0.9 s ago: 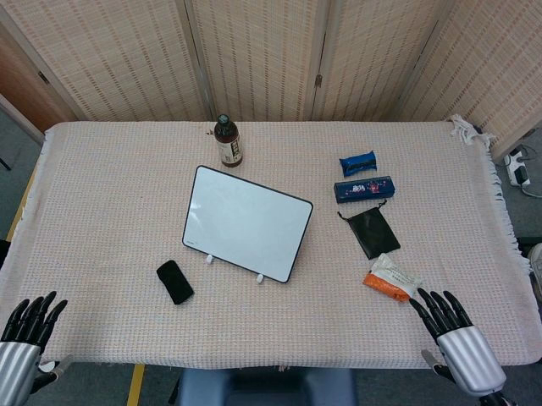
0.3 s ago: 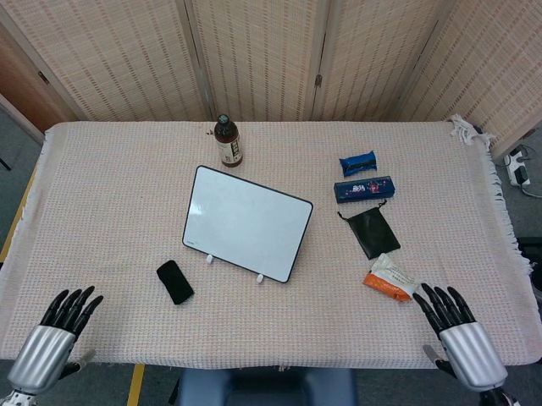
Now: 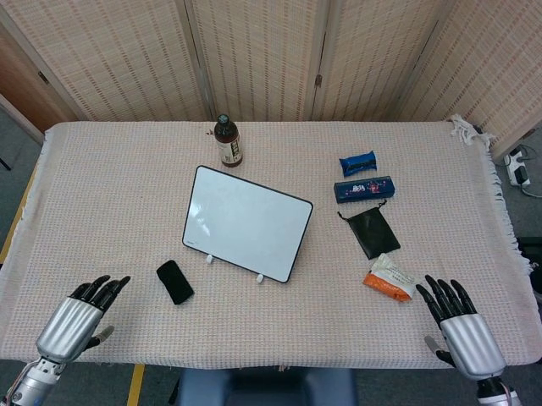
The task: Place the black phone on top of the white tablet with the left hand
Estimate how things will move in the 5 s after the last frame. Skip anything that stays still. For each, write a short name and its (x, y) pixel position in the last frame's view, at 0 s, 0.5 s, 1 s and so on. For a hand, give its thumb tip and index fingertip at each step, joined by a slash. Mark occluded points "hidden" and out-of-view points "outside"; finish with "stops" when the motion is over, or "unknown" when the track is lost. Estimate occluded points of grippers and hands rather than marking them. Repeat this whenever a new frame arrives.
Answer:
black phone: (175, 282) (175, 282) (175, 282) (175, 282) (168, 288) (176, 268) (208, 250) (237, 239) (246, 235) stops
left robot hand: (113, 327)/(130, 277) (148, 310)/(176, 277) (164, 293)/(189, 270) (170, 297)/(194, 271) (166, 299)/(185, 278) (168, 283)/(183, 256) (204, 266)/(212, 236) (235, 255)/(244, 225) (246, 251)/(255, 222) (248, 252)/(263, 211) (222, 263)/(236, 217)
right robot hand: (426, 337)/(417, 285) (430, 324)/(424, 271) (435, 319)/(431, 267) (438, 320)/(436, 267) (437, 321)/(434, 268) (435, 325)/(432, 271) (438, 327)/(434, 273) (442, 327)/(441, 272) (447, 327)/(447, 271) (449, 327)/(449, 272) (446, 330)/(445, 275)

